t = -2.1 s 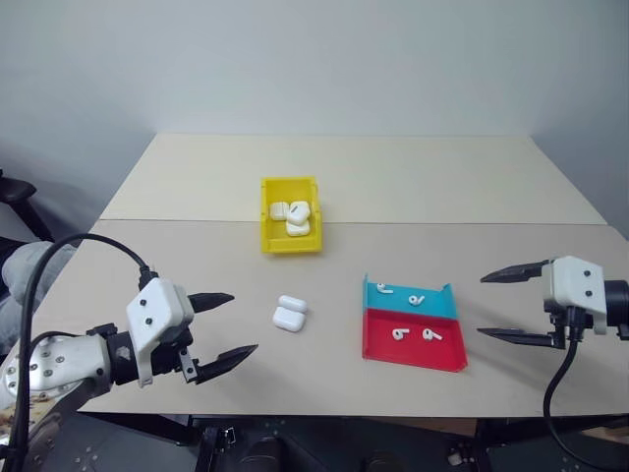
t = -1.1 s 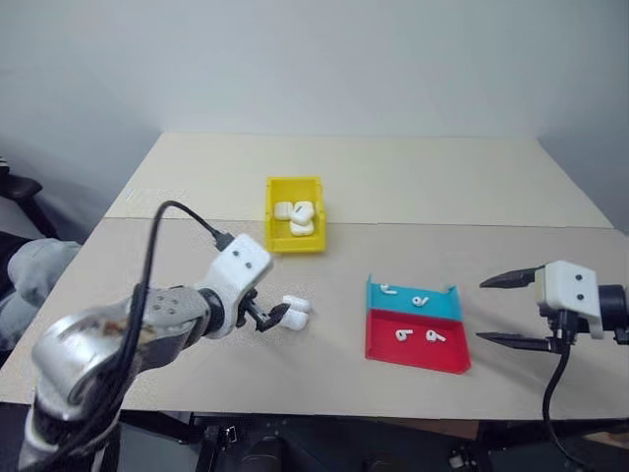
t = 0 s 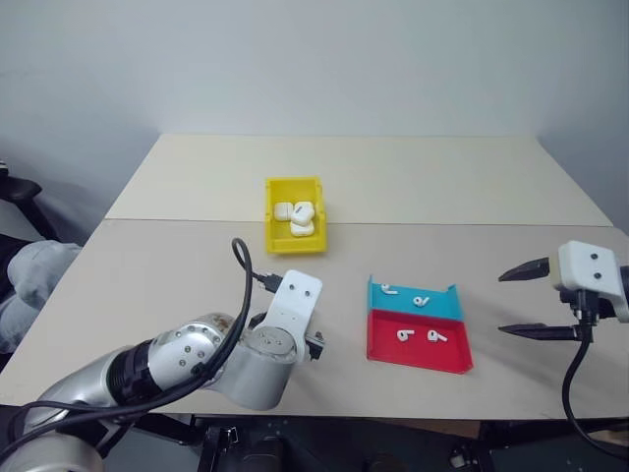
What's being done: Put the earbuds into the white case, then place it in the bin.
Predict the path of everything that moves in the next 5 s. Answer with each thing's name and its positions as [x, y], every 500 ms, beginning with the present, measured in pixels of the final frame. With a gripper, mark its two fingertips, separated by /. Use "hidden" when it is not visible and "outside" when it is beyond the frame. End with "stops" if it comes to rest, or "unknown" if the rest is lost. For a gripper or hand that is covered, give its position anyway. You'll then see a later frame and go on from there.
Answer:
white earbud case: hidden [295, 315] [296, 313] [298, 311] [300, 306] [299, 305] [299, 305] hidden [298, 303] [298, 298] [297, 291]
left gripper: [269, 321]/[313, 336] [274, 317]/[306, 329] [278, 315]/[309, 329] [280, 318]/[305, 330] [268, 321]/[279, 327] [259, 297]/[270, 306] [308, 298]/[321, 313] [325, 324]/[337, 339] [298, 327]/[309, 341] [287, 319]/[298, 332] [289, 311]/[299, 321]
right gripper: [497, 279]/[497, 328] [504, 285]/[503, 333] [510, 286]/[507, 335] [511, 286]/[508, 336] [511, 286]/[507, 336] [508, 283]/[502, 333] [500, 288]/[491, 337] [499, 290]/[487, 337] [498, 286]/[485, 333] stops

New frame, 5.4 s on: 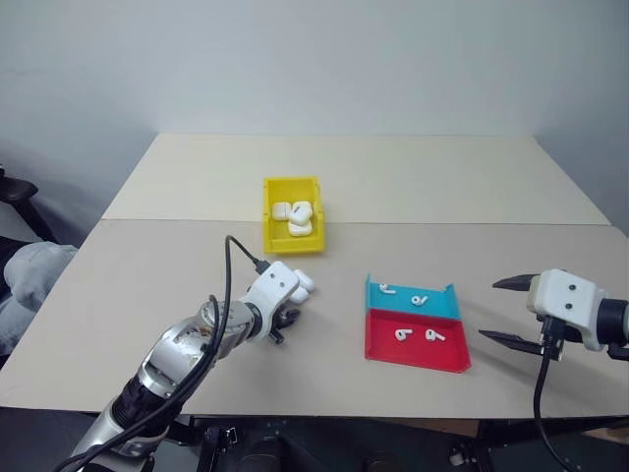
white earbud case: [297, 286] [297, 286] [297, 286] [297, 286] [297, 286] [297, 286] [297, 286] [295, 284] [291, 259] [300, 281] [305, 305]
left gripper: [291, 304]/[301, 313] [258, 307]/[268, 321] [249, 270]/[269, 299] [282, 267]/[298, 299] [288, 269]/[304, 306] [286, 269]/[302, 306] [284, 269]/[300, 307] [283, 277]/[297, 302] [287, 247]/[301, 279] [292, 267]/[313, 300] [295, 289]/[319, 325]
right gripper: [491, 286]/[478, 330] [494, 292]/[481, 337] [486, 289]/[470, 332] [480, 302]/[460, 344] [481, 299]/[459, 340] [480, 301]/[458, 341] [480, 302]/[457, 342] [480, 298]/[457, 337] [481, 280]/[460, 322] [459, 289]/[462, 338] [442, 300]/[444, 340]

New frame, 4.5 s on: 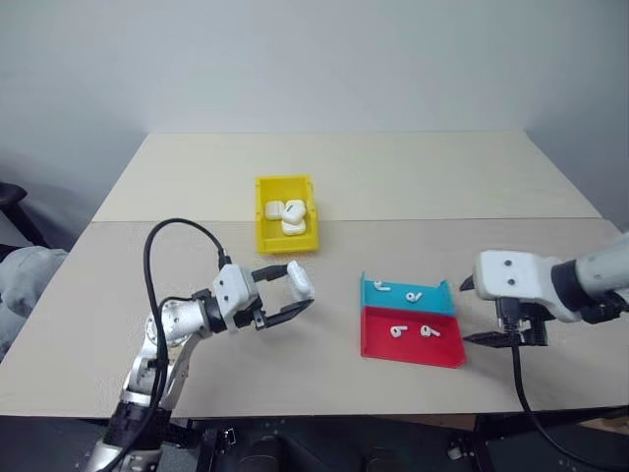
white earbud case: [300, 281] [305, 305] [308, 310] [310, 316] [310, 319] [312, 323] [312, 323] [320, 313] [334, 299] [343, 290] [346, 292]
white earbud: [401, 333] [401, 333] [401, 333] [401, 333] hidden hidden hidden hidden hidden [369, 242] [362, 260]
left gripper: [292, 267]/[313, 300] [295, 289]/[319, 325] [298, 295]/[322, 332] [300, 300]/[325, 337] [301, 303]/[325, 340] [303, 305]/[325, 343] [303, 306]/[325, 344] [311, 294]/[335, 337] [324, 278]/[352, 329] [333, 268]/[363, 323] [334, 269]/[366, 325]
right gripper: [459, 289]/[462, 338] [442, 300]/[444, 340] [418, 304]/[416, 333] [403, 315]/[403, 334] [398, 318]/[403, 335] [395, 321]/[402, 334] [394, 323]/[400, 334] [386, 294]/[390, 308] [373, 250]/[373, 270] [362, 230]/[361, 256] [356, 242]/[356, 276]

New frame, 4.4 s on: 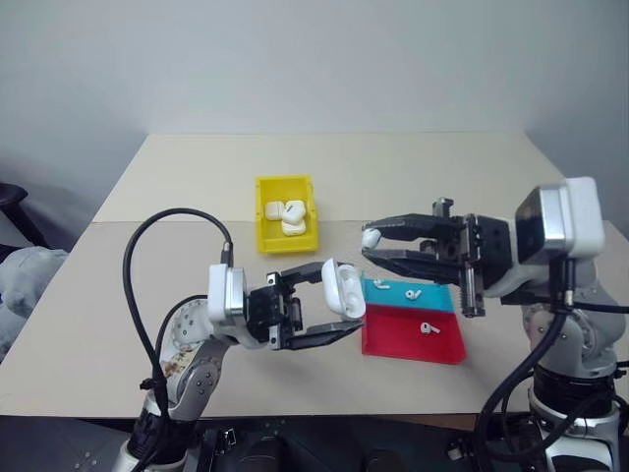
white earbud case: [343, 289] [345, 291] [348, 293] [347, 303] [341, 324] stops
white earbud: [371, 239] [363, 256] [356, 273] [350, 289] [343, 310] [344, 314] [344, 310] [341, 311] stops
left gripper: [332, 267]/[363, 323] [334, 269]/[365, 325] [335, 271]/[368, 327] [335, 280]/[364, 335] [333, 302]/[356, 352] [333, 305]/[358, 352] [333, 302]/[358, 348] [331, 303]/[355, 348] stops
right gripper: [364, 228]/[362, 252] [357, 240]/[357, 272] [351, 251]/[353, 292] [366, 253]/[370, 303] [410, 254]/[416, 289] [398, 264]/[418, 289] [395, 279]/[415, 300] [395, 282]/[415, 302] [397, 284]/[414, 301] stops

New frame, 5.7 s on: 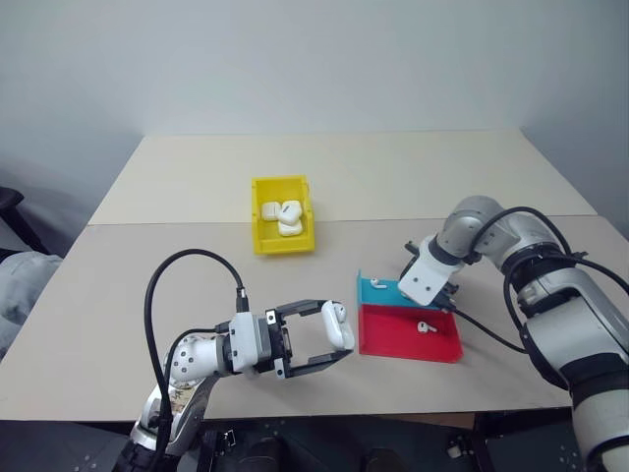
white earbud case: [338, 325] [338, 325] [344, 311] [352, 295] [359, 287] [362, 283] [362, 283] [367, 284] [375, 287] [382, 289] hidden
white earbud: [340, 313] [340, 313] [346, 298] [354, 281] [361, 273] [364, 269] [365, 269] hidden hidden hidden hidden
white earbud: hidden hidden hidden [399, 219] [389, 261] [378, 287] [374, 290] hidden hidden hidden hidden
left gripper: [330, 305]/[353, 350] [330, 304]/[353, 350] [335, 290]/[360, 338] [341, 275]/[368, 324] [347, 267]/[376, 315] [350, 264]/[379, 312] [350, 264]/[379, 313] [355, 265]/[383, 312] [364, 266]/[390, 311] [372, 267]/[396, 310] [326, 231]/[354, 257]
right gripper: [403, 289]/[412, 299] [404, 290]/[411, 298] [402, 245]/[401, 258] [399, 209]/[390, 227] [388, 251]/[382, 269] [378, 276]/[372, 298] [374, 276]/[369, 306] [367, 278]/[363, 302] [357, 278]/[354, 293] [354, 279]/[353, 286] [369, 258]/[369, 264]

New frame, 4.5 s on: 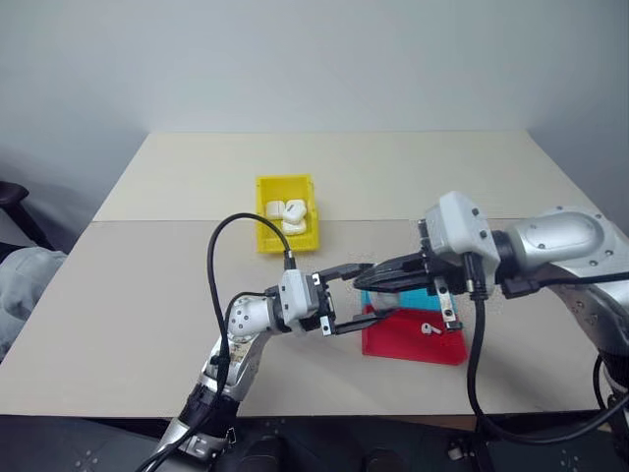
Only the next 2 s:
white earbud case: [382, 289] hidden hidden [276, 232] [276, 232]
left gripper: [372, 267]/[396, 310] [326, 231]/[354, 257] [279, 194]/[312, 203] [273, 175]/[314, 193] [257, 222]/[284, 256]
right gripper: [354, 279]/[353, 286] [369, 258]/[369, 264] [385, 237]/[385, 241] [399, 251]/[398, 255] [450, 274]/[450, 278]

